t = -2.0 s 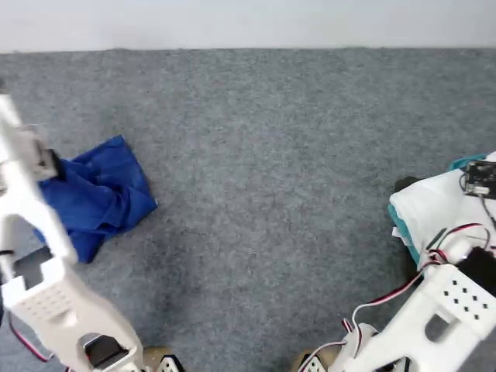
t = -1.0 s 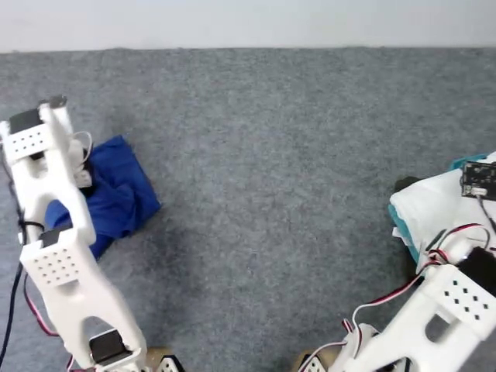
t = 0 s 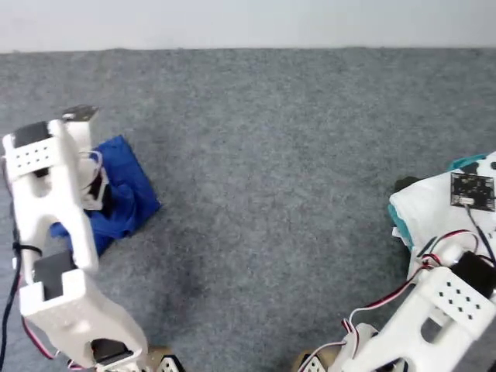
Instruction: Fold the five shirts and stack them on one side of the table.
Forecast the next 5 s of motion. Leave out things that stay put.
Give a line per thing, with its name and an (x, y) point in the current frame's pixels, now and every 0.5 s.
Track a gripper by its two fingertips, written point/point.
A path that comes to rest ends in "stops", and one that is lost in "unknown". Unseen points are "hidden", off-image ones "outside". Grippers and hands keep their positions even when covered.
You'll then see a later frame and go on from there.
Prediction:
blue T-shirt: (95, 194) (95, 194) (95, 196) (97, 197) (109, 197) (126, 198) (139, 199) (139, 199) (139, 199) (139, 199) (127, 181)
left gripper: (77, 211)/(109, 214) (65, 215)/(95, 213) (71, 223)/(91, 219) (88, 212)/(99, 210) (92, 175)/(114, 171) (87, 128)/(131, 123) (100, 90)/(158, 98) (186, 168)/(222, 184) (212, 190)/(240, 203) (228, 189)/(239, 195) (198, 142)/(207, 144)
right gripper: (428, 260)/(439, 263) (426, 260)/(437, 262) (424, 259)/(435, 261) (423, 259)/(435, 261) (420, 261)/(432, 263) (416, 263)/(428, 266) (412, 266)/(424, 268) stops

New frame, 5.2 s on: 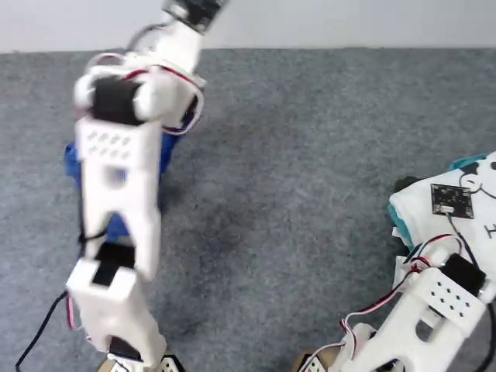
blue T-shirt: (121, 172) (147, 174) (211, 173) (215, 197) (213, 205) (213, 208) (212, 208) (212, 208) (212, 208) (212, 208) (216, 201)
left gripper: (181, 118)/(191, 120) (222, 116)/(233, 121) (226, 98)/(238, 104) (153, 142)/(162, 147) (138, 164)/(146, 169) (139, 172)/(148, 177) (139, 172)/(148, 177) (139, 172)/(148, 177) (139, 172)/(148, 177) (139, 172)/(148, 177) (138, 163)/(147, 168)
right gripper: (412, 266)/(424, 268) (412, 266)/(424, 268) (393, 268)/(404, 270) (370, 255)/(382, 256) (315, 246)/(331, 241) (255, 241)/(276, 231) (236, 254)/(258, 238) (233, 264)/(250, 248) (236, 263)/(247, 254) (244, 253)/(251, 248) (274, 204)/(282, 200)

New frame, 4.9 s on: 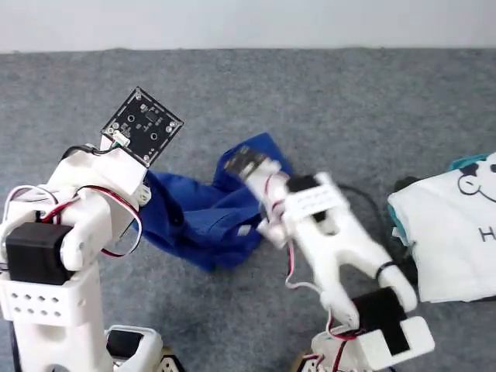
blue T-shirt: (215, 205) (220, 182) (219, 159) (217, 136) (207, 229) (202, 220) (206, 220) (177, 200) (173, 200) (188, 221) (192, 151)
left gripper: (139, 172)/(148, 177) (132, 129)/(142, 133) (66, 109)/(71, 113) (0, 89)/(0, 93) outside outside outside (0, 150)/(0, 153) (0, 173)/(0, 177) (0, 167)/(0, 170) (4, 23)/(17, 26)
right gripper: (267, 220)/(274, 216) (305, 141)/(313, 137) (369, 108)/(385, 103) (434, 74)/(457, 70) (457, 119)/(486, 115) (488, 136)/(494, 133) (476, 134)/(484, 130) (409, 123)/(433, 109) (404, 136)/(428, 120) (419, 147)/(445, 130) (381, 66)/(394, 61)

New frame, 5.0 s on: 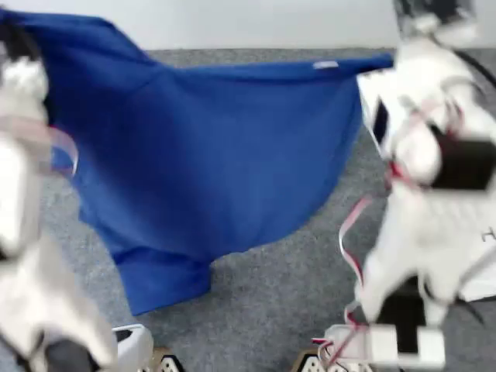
blue T-shirt: (192, 151) (211, 159) (206, 140) (188, 136) (186, 159) (187, 188) (193, 189) (202, 152) (206, 138) (211, 152) (212, 169)
left gripper: (4, 23)/(17, 26) (95, 56)/(105, 57) (80, 32)/(91, 34) (23, 5)/(35, 8) (11, 23)/(23, 25) (12, 51)/(25, 54) (27, 54)/(39, 57) (60, 25)/(71, 26) (84, 14)/(95, 16) (97, 55)/(107, 57) (100, 107)/(109, 108)
right gripper: (381, 66)/(394, 61) (329, 64)/(339, 61) (321, 22)/(332, 19) (338, 29)/(354, 21) (343, 71)/(359, 63) (343, 119)/(357, 113) (339, 125)/(352, 120) (331, 74)/(342, 70) (325, 49)/(336, 46) (319, 72)/(329, 69) (322, 102)/(332, 100)

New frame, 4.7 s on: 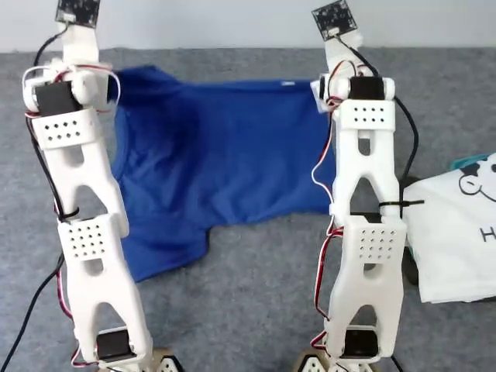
blue T-shirt: (212, 161) (211, 174) (211, 184) (212, 188) (212, 191) stops
left gripper: (99, 84)/(109, 85) (100, 122)/(109, 122) (101, 172)/(111, 171) (100, 198)/(110, 197) (103, 221)/(112, 221) (106, 234)/(118, 233) (97, 235)/(122, 236) (115, 226)/(142, 230) (123, 224)/(152, 230) (101, 224)/(128, 228) (75, 225)/(102, 227)
right gripper: (319, 87)/(329, 84) (325, 112)/(334, 110) (329, 133)/(338, 132) (327, 158)/(336, 157) (327, 177)/(336, 177) (330, 191)/(341, 191) (336, 194)/(360, 197) (338, 189)/(363, 192) (330, 192)/(354, 194) (325, 195)/(342, 196) (325, 196)/(337, 196)

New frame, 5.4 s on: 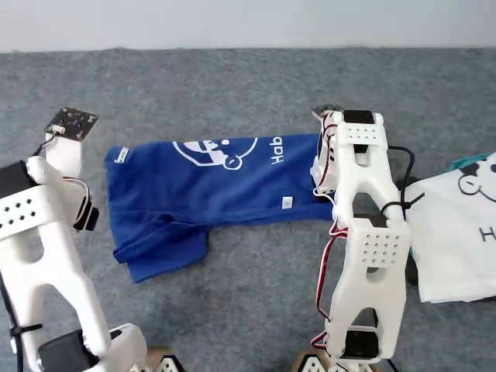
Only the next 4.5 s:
blue T-shirt: (213, 195) (220, 197) (229, 199) stops
left gripper: (60, 228)/(91, 230) (64, 232)/(94, 236) (66, 232)/(96, 236) (106, 244)/(133, 250) (115, 253)/(136, 258) (126, 254)/(139, 258) (127, 230)/(138, 233) (128, 205)/(138, 208) (152, 198)/(161, 201) (153, 192)/(162, 196)
right gripper: (325, 196)/(336, 197) (335, 206)/(345, 208) (347, 208)/(359, 211) (361, 201)/(383, 206) (369, 194)/(389, 199) stops

